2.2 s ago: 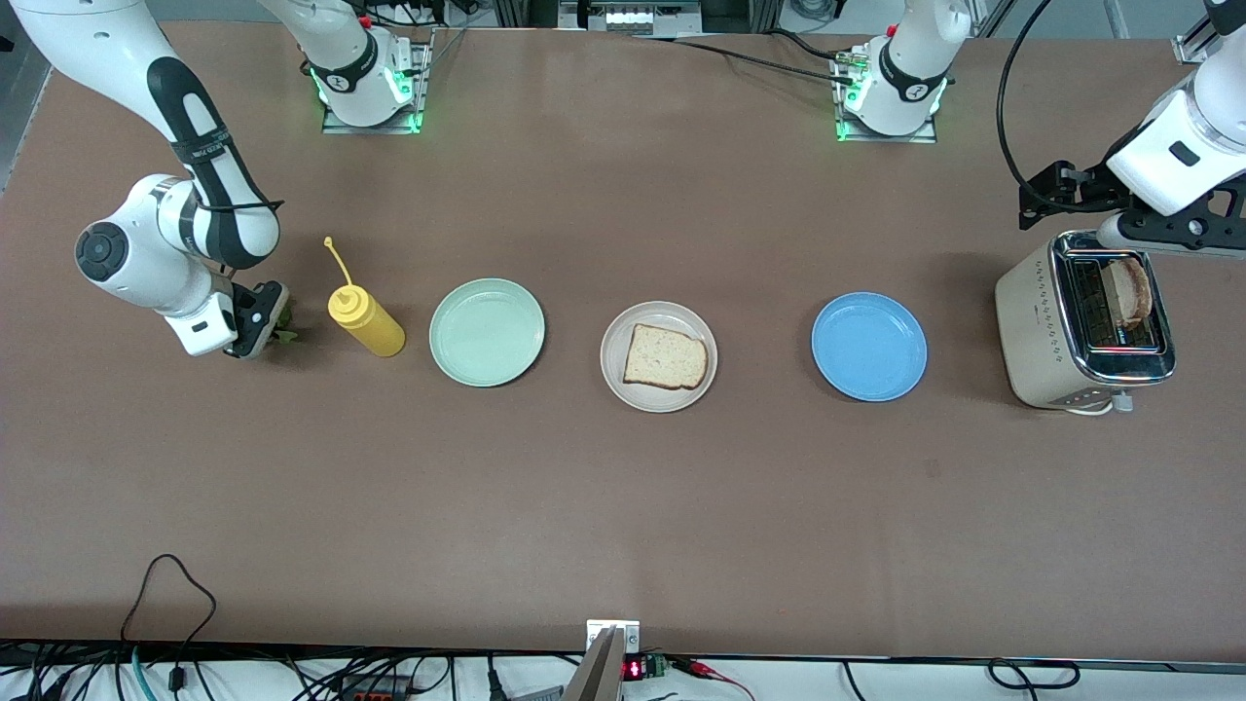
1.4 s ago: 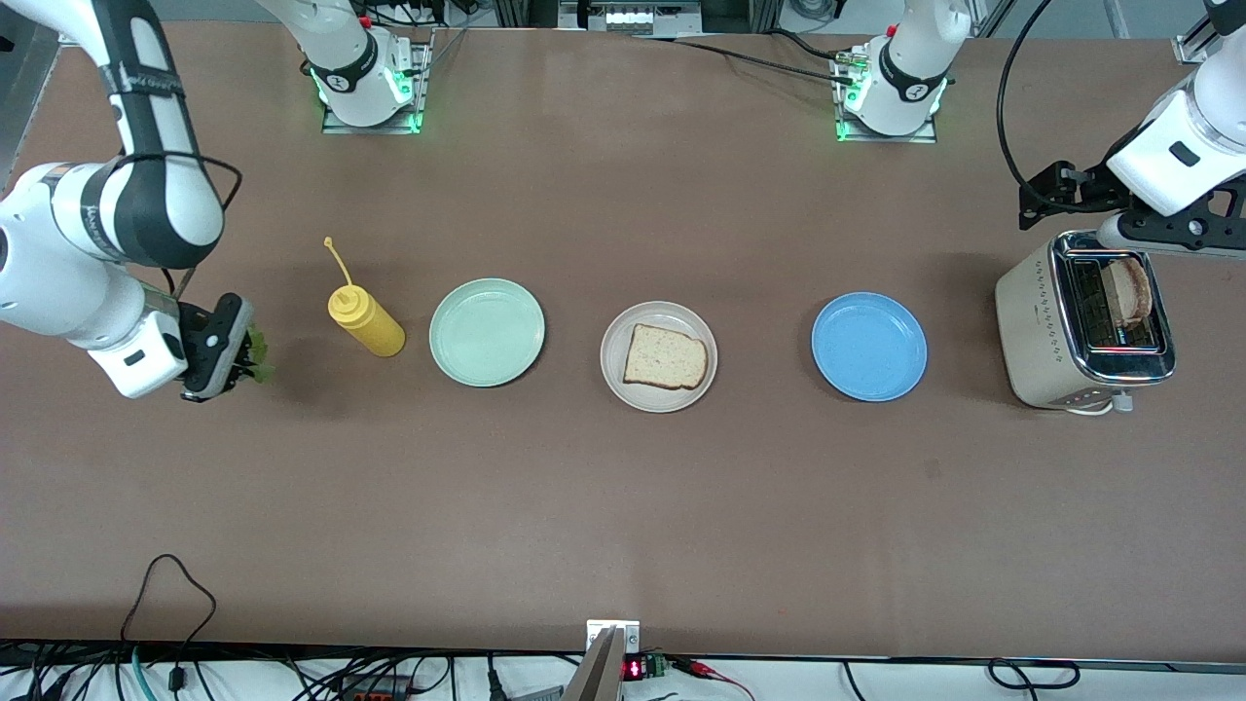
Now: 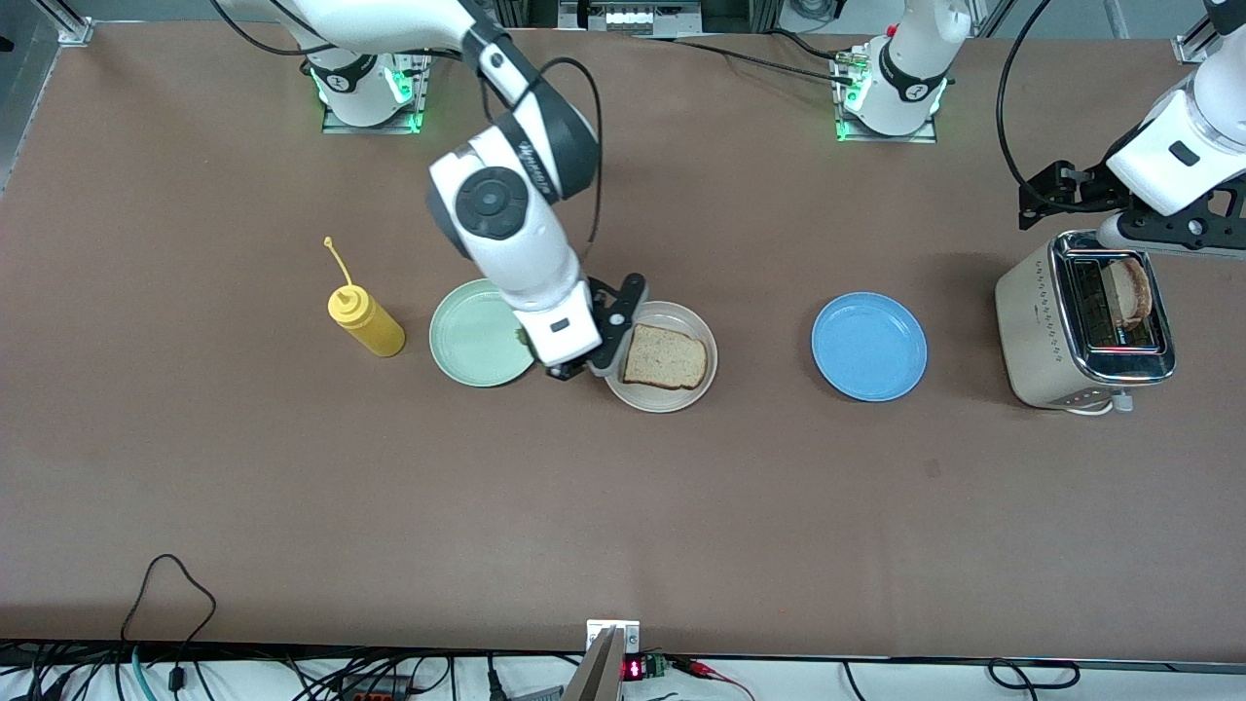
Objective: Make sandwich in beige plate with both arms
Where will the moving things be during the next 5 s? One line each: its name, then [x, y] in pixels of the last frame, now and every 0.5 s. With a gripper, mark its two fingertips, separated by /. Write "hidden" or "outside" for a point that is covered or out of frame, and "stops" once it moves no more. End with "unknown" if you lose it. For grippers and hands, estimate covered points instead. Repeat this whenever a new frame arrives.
green lettuce leaf: [555, 347] [628, 355] [646, 352] [664, 358] stops
robot's left gripper: [1024, 223]/[1103, 230] [1024, 223]/[1103, 230] [1023, 224]/[1102, 231] [1021, 226]/[1100, 233] [1022, 226]/[1100, 233] [1023, 227]/[1101, 234] [1029, 230]/[1104, 234] [1051, 238]/[1127, 240] [1129, 262]/[1205, 260] [1143, 296]/[1213, 303] [1116, 291]/[1176, 296]
robot's right gripper: [592, 365]/[594, 362] [648, 372]/[650, 369] [668, 369]/[669, 366] [679, 381]/[691, 363] [656, 395]/[687, 353] [567, 411]/[611, 366] [451, 409]/[508, 367] [276, 404]/[345, 376] [136, 329]/[209, 317] [108, 237]/[187, 234] [112, 224]/[189, 224]

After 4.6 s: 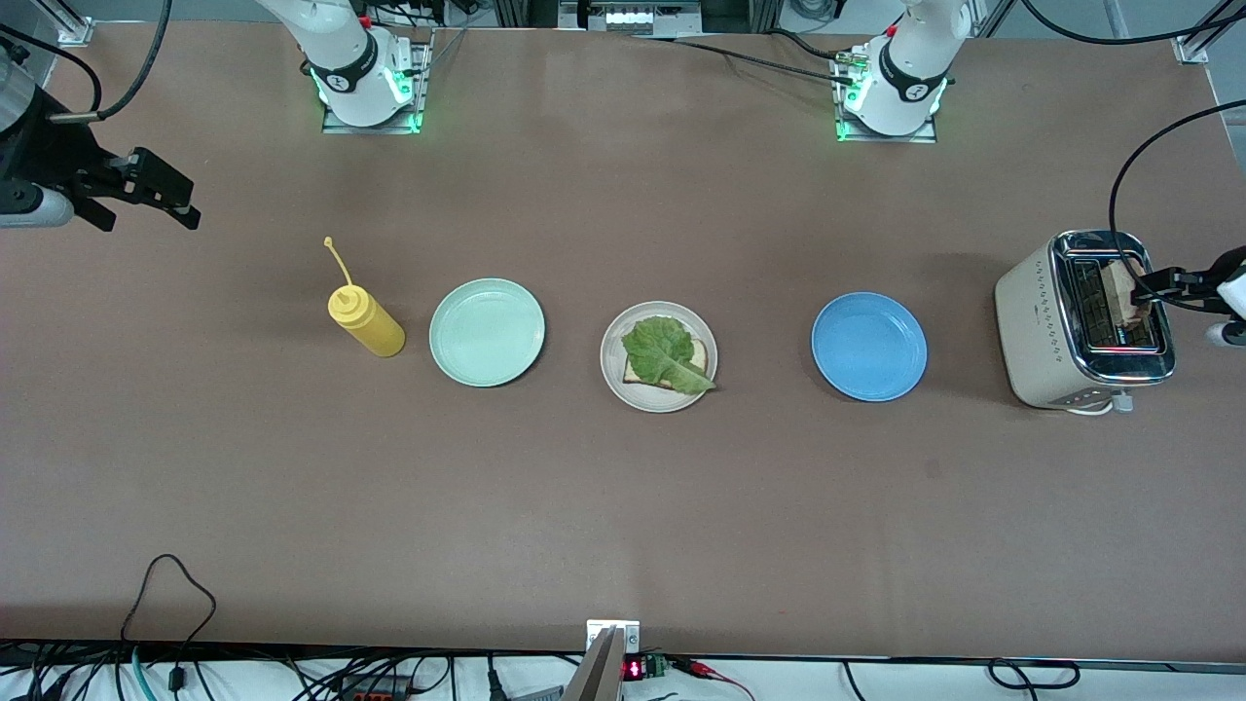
toasted bread slice: [1125, 294] [1125, 294] [1127, 294] [1133, 290] [1062, 286] [989, 282] [875, 280] [729, 297] [649, 327] [646, 331] [655, 340]
robot's left gripper: [1134, 299]/[1202, 305] [1113, 290]/[1170, 294] [1121, 289]/[1135, 290] [1134, 281]/[1141, 281] [1173, 250]/[1181, 251] [1054, 260]/[1061, 263] [899, 272]/[903, 275] [741, 300]/[744, 303] [659, 322]/[661, 324] [665, 327]/[666, 330] [674, 334]/[676, 336]
robot's right gripper: [114, 225]/[193, 224] [108, 224]/[185, 224] [84, 222]/[163, 225] [71, 221]/[153, 225] stops

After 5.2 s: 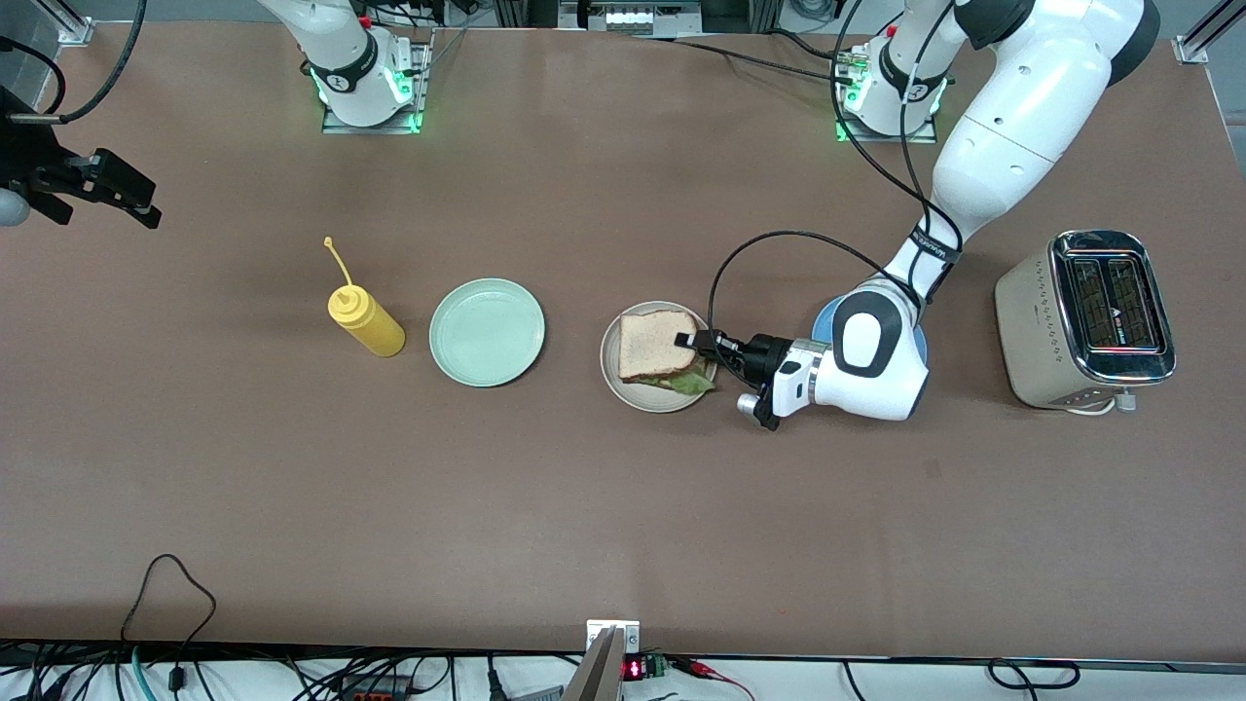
robot's left gripper: [676, 339]/[678, 341] [679, 341]/[684, 346] [679, 337]/[697, 352] [691, 335]/[716, 353] [733, 317]/[773, 340] [831, 295]/[888, 319] [908, 284]/[979, 303] [998, 282]/[1078, 289] [1011, 256]/[1090, 260] stops
robot's right gripper: [71, 218]/[153, 222] [71, 217]/[153, 222] [71, 217]/[154, 222] [71, 217]/[154, 221] [71, 217]/[154, 221] [72, 217]/[155, 222] [73, 217]/[155, 222] [73, 217]/[155, 221] [70, 210]/[153, 214] [88, 206]/[171, 207] [109, 231]/[191, 229]

